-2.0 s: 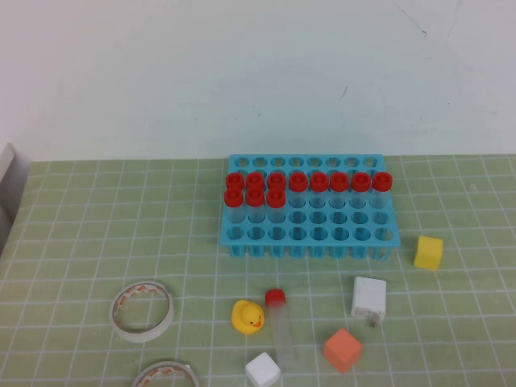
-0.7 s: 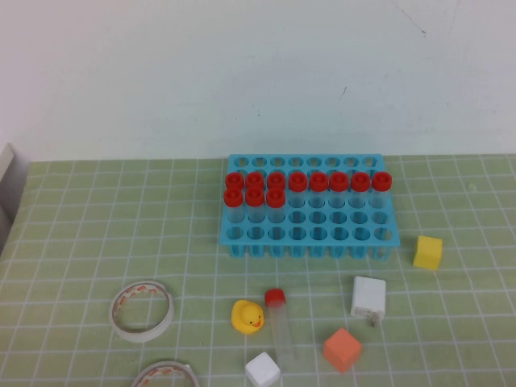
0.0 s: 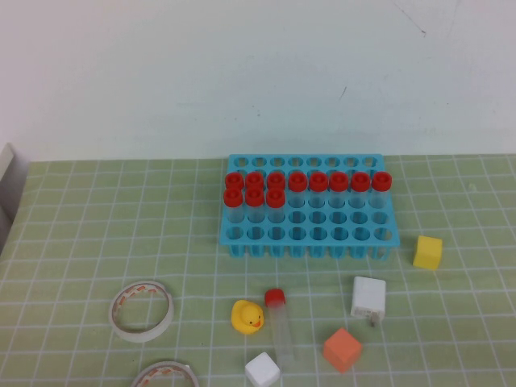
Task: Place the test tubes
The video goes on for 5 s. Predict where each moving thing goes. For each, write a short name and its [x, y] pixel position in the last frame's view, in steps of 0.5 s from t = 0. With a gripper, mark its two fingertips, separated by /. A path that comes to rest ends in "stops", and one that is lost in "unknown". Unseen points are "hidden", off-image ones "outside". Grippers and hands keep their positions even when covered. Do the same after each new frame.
clear test tube with red cap: [280, 329] [280, 329] [280, 329] [280, 329] [280, 329] [280, 329] [280, 329] [280, 329] [280, 329] [285, 328] [282, 307]
right gripper: outside outside outside outside outside [329, 306]/[347, 303] [305, 310]/[324, 307] [278, 320]/[304, 316] [269, 328]/[298, 325] [274, 331]/[297, 327] [274, 312]/[291, 304]

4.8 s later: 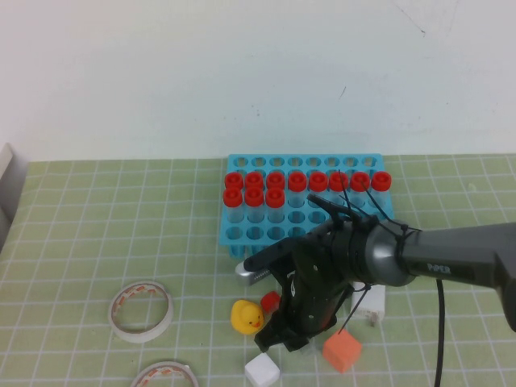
clear test tube with red cap: [289, 327] [272, 277] [197, 217] [165, 136] [223, 172] [259, 223] [227, 250] [202, 278] [181, 306] [161, 335] [156, 340]
left gripper: outside outside outside outside outside outside [97, 259]/[123, 281] [109, 266]/[138, 293] [125, 274]/[156, 308] [140, 283]/[175, 322] [146, 286]/[171, 318]
right gripper: [281, 332]/[298, 324] [263, 281]/[281, 273] [188, 234]/[212, 220] [153, 165]/[184, 141] [205, 202]/[240, 174] [239, 247]/[275, 218] [207, 272]/[241, 242] [186, 302]/[216, 269] [171, 333]/[196, 295] [156, 365]/[177, 322] [148, 370]/[173, 328]

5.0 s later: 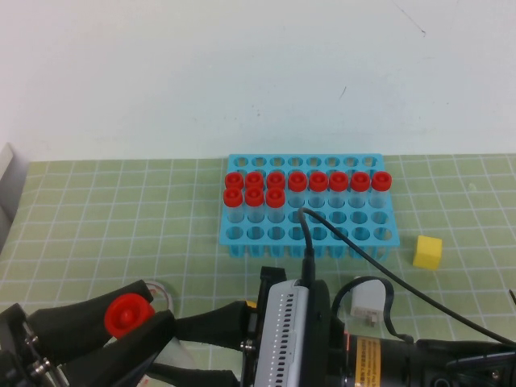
clear test tube with red cap: [156, 340] [148, 334] [123, 290] [194, 242] [265, 193] [303, 179] [301, 185] [292, 188] [293, 192] [296, 196] [288, 202]
left gripper: [146, 286]/[171, 318] [141, 281]/[169, 310] [109, 242]/[142, 262] [187, 198]/[214, 216] [265, 155]/[286, 171] [308, 145]/[326, 161] [305, 153]/[323, 167] [295, 159]/[313, 171] [296, 164]/[315, 176] [302, 168]/[320, 181] [298, 171]/[323, 187]
right gripper: [148, 370]/[173, 328] [163, 360]/[187, 287] [367, 273]/[384, 240] outside outside outside outside outside outside outside outside

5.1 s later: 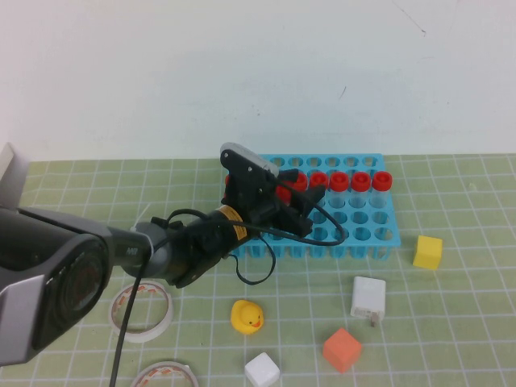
clear test tube with red cap: [286, 203] [266, 211] [246, 231] [236, 291] [206, 275] [210, 277] [217, 283] [222, 287] stops
left gripper: [298, 172]/[324, 189] [292, 160]/[321, 174] [300, 149]/[317, 161] [307, 117]/[314, 122] outside outside outside outside outside outside outside

